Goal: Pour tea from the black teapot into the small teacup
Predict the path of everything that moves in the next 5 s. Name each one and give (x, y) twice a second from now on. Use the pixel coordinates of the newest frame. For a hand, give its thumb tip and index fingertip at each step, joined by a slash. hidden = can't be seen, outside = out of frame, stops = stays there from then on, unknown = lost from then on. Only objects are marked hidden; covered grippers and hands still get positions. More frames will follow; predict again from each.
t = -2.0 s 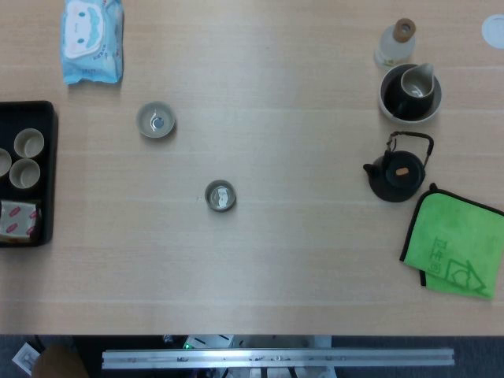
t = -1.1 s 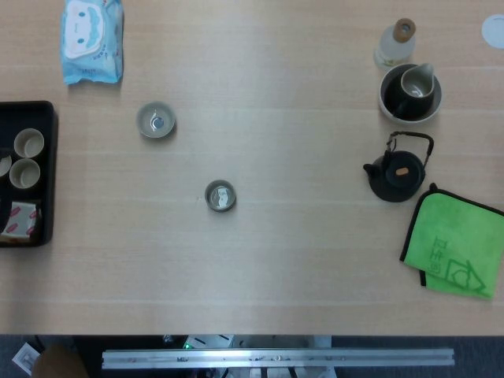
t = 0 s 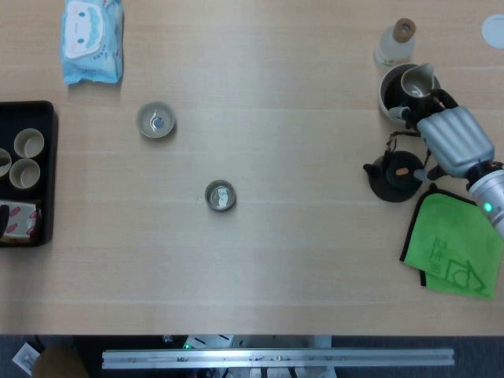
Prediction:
black teapot: (397, 173) (397, 173) (397, 177) (397, 181) (397, 183) (397, 183) (397, 183) (397, 183) (395, 189) (392, 195) (393, 193)
left robot hand: (5, 207)/(5, 168) (5, 206)/(7, 165) (7, 207)/(10, 165) (11, 213)/(15, 166) (6, 217)/(9, 170) (7, 219)/(10, 172) (6, 222)/(10, 174) (4, 224)/(6, 177) (2, 225)/(2, 178) stops
right robot hand: (415, 173)/(391, 112) (412, 173)/(387, 114) (413, 187)/(389, 126) (428, 213)/(404, 151) (419, 218)/(394, 160) (415, 230)/(392, 180) (414, 238)/(392, 192) (414, 248)/(395, 199) (408, 248)/(400, 213) (401, 237)/(408, 223) (399, 224)/(416, 212)

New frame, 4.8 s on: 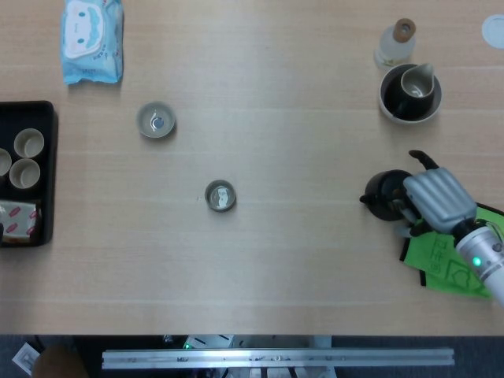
black teapot: (391, 195) (396, 190) (405, 178) (417, 163) (425, 159) (432, 154) (445, 150) (466, 147) (464, 141) (460, 140) (450, 140)
left robot hand: (0, 225)/(0, 179) (3, 224)/(6, 178) (7, 223)/(12, 177) (13, 223)/(18, 176) (16, 224)/(23, 177) (19, 223)/(27, 177) (23, 218)/(31, 172) (29, 211)/(39, 166) (37, 211)/(58, 164) (97, 220)/(120, 175) (130, 221)/(149, 176)
right robot hand: (397, 231)/(411, 219) (402, 213)/(422, 202) (403, 193)/(436, 182) (404, 173)/(449, 165) (413, 157)/(454, 159) (426, 144)/(464, 154) (434, 144)/(472, 151) (447, 141)/(483, 149) (447, 134)/(486, 144) (445, 131)/(485, 143) (439, 132)/(480, 144)

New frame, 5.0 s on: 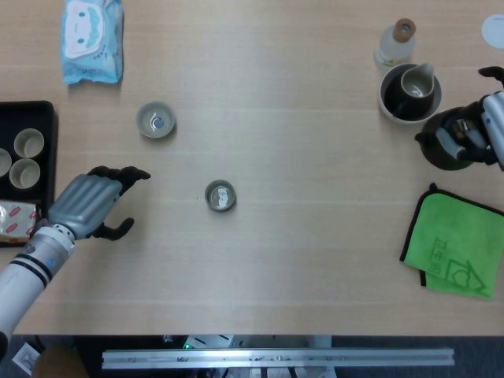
black teapot: (450, 140) (439, 144) (439, 144) (440, 144) (441, 143) (443, 143) (445, 144) (447, 144) (448, 144) (447, 144) (433, 146)
small grey teacup: (220, 195) (220, 195) (220, 195) (220, 195) (220, 197) (220, 202) (227, 201) (244, 198) (256, 197) stops
left robot hand: (130, 221)/(149, 176) (157, 223)/(165, 178) (181, 222)/(202, 169) (195, 221)/(219, 173) (205, 218)/(228, 179) (209, 216)/(229, 185) (218, 216)/(235, 185) (235, 212)/(252, 182) (247, 211)/(264, 178) (244, 209)/(267, 158) (209, 192)/(232, 139)
right robot hand: (439, 132)/(480, 144) (431, 135)/(473, 148) (430, 135)/(472, 147) (431, 134)/(474, 147) (434, 133)/(477, 146) (437, 132)/(480, 146) (439, 132)/(482, 147) (441, 133)/(484, 147) (442, 133)/(487, 147) (441, 133)/(486, 147) (425, 138)/(469, 150)

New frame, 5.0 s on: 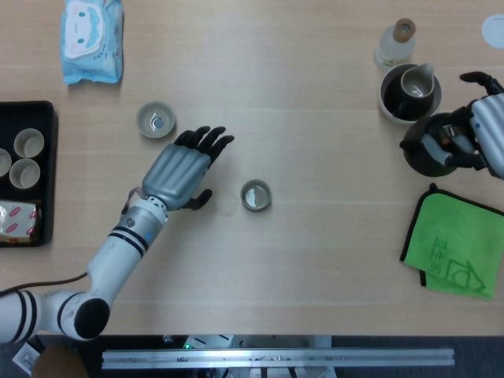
black teapot: (433, 146) (392, 152) (361, 159) (337, 168) (314, 170) (302, 168) (289, 164) (281, 166) stops
left robot hand: (209, 192)/(232, 139) (149, 167)/(166, 107) (95, 165)/(104, 102) (68, 175)/(70, 111) (57, 178)/(56, 115) (54, 178)/(50, 117) (50, 181)/(46, 118) (49, 182)/(45, 118) (51, 181)/(46, 119) stops
right robot hand: (425, 138)/(469, 150) (379, 149)/(421, 156) (344, 159)/(382, 163) (319, 171)/(353, 173) (294, 175)/(327, 175) (279, 175)/(310, 174) (266, 175)/(295, 171) (260, 179)/(286, 172) stops

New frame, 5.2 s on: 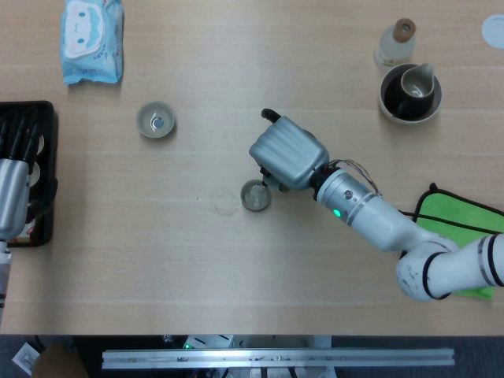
black teapot: (282, 163) (279, 165) (282, 169) (290, 166) (322, 154) (349, 154) (353, 161) (351, 165) (347, 167) (343, 167) (338, 166)
left robot hand: (54, 180)/(47, 119) (47, 186)/(44, 116) (49, 186)/(45, 116) (56, 179)/(50, 119) (59, 180)/(55, 117) (64, 182)/(62, 118) (69, 183)/(68, 119) stops
right robot hand: (264, 178)/(287, 169) (260, 180)/(284, 172) (262, 184)/(289, 175) (269, 179)/(298, 174) (302, 164)/(331, 161) (330, 157)/(360, 158) (335, 161)/(363, 161) (332, 166)/(361, 166) (332, 169)/(360, 169) (331, 181)/(355, 171) (331, 183)/(345, 169)

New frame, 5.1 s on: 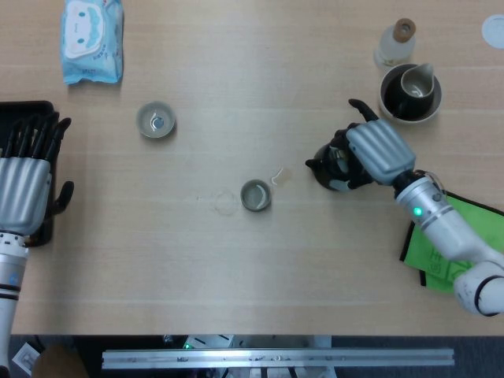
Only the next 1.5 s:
left robot hand: (69, 183)/(68, 120) (72, 184)/(71, 121) (69, 182)/(69, 118) (60, 186)/(56, 121)
right robot hand: (332, 183)/(344, 169) (332, 187)/(332, 160) (342, 182)/(329, 135) (417, 169)/(406, 115)

